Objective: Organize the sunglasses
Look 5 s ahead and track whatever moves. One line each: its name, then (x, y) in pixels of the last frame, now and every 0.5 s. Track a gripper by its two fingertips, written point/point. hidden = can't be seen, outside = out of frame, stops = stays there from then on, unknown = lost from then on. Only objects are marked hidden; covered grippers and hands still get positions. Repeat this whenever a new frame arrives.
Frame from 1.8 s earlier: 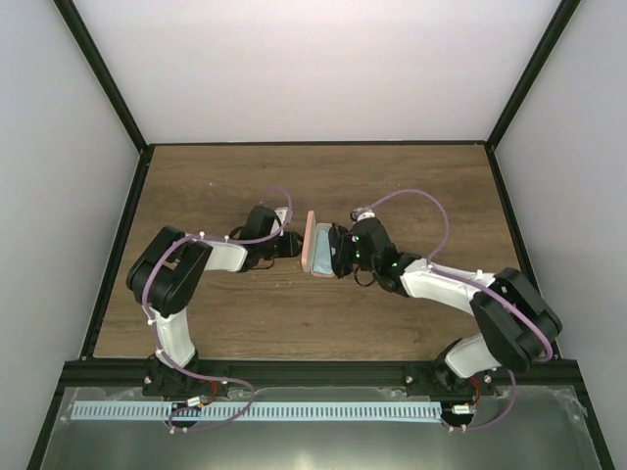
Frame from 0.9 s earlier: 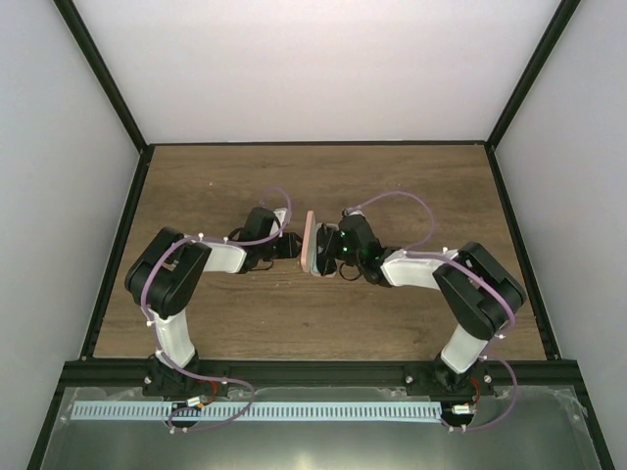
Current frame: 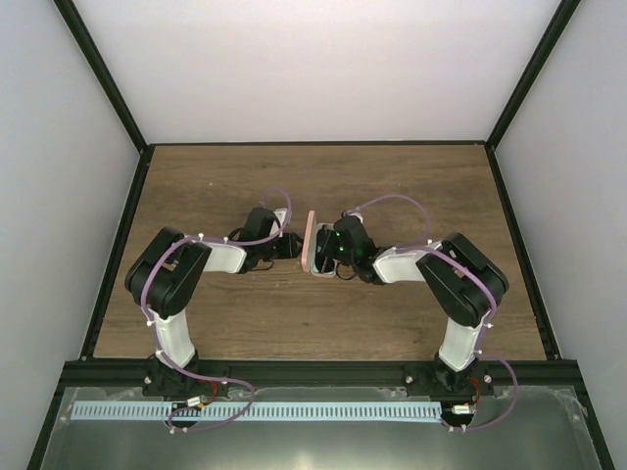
left gripper: (304, 241)/(303, 249) (304, 241)/(303, 249) (304, 241)/(303, 249) (304, 242)/(303, 249) (305, 242)/(304, 250) (303, 243)/(302, 250) (300, 244)/(299, 250) (304, 239)/(303, 245) (311, 235)/(310, 240) (317, 238)/(316, 243) (323, 240)/(322, 245)
right gripper: (322, 249)/(323, 243) (322, 249)/(323, 243) (323, 251)/(324, 244) (323, 253)/(324, 246) (323, 255)/(324, 248) (331, 259)/(332, 250) (340, 263)/(341, 252) stops

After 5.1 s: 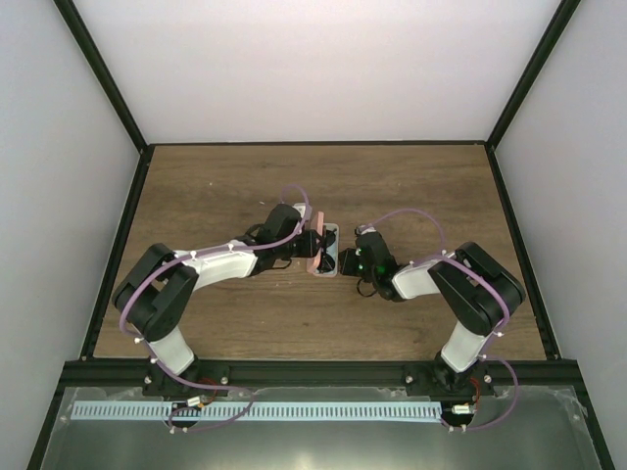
pink glasses case: (324, 248) (325, 248) (325, 249) (325, 250) (325, 250) (325, 250) (325, 250) (325, 250) (326, 250) (332, 250) (361, 256)
left gripper: (324, 240)/(323, 245) (326, 241)/(325, 246) (334, 244)/(333, 249) (334, 244)/(333, 249) (321, 239)/(320, 249) (298, 239)/(298, 256) (279, 239)/(281, 257) (275, 238)/(278, 256) (277, 240)/(280, 258) (280, 242)/(281, 260) (282, 243)/(283, 261)
right gripper: (339, 265)/(340, 254) (340, 266)/(341, 255) (339, 266)/(340, 255) (342, 267)/(342, 255) (345, 270)/(344, 255) (333, 266)/(341, 254) (309, 252)/(340, 252) (307, 250)/(342, 250) (311, 250)/(341, 250) (319, 251)/(346, 251) (347, 257)/(375, 257)

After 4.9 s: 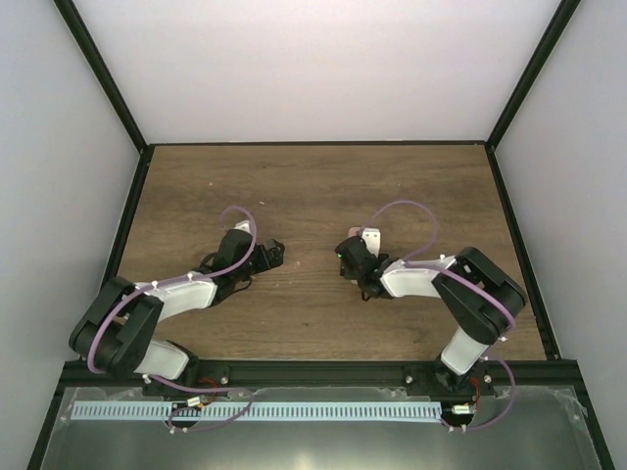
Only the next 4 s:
left gripper: (282, 244)/(283, 261) (283, 240)/(282, 259) (278, 241)/(277, 261) (273, 242)/(271, 264) (269, 243)/(266, 266) (211, 225)/(239, 233) (172, 218)/(217, 215) (164, 220)/(209, 217) (166, 216)/(211, 215)
right gripper: (347, 257)/(374, 257) (350, 258)/(384, 258) (375, 243)/(412, 245) (400, 229)/(440, 233) (425, 215)/(468, 221) (423, 212)/(467, 216) stops

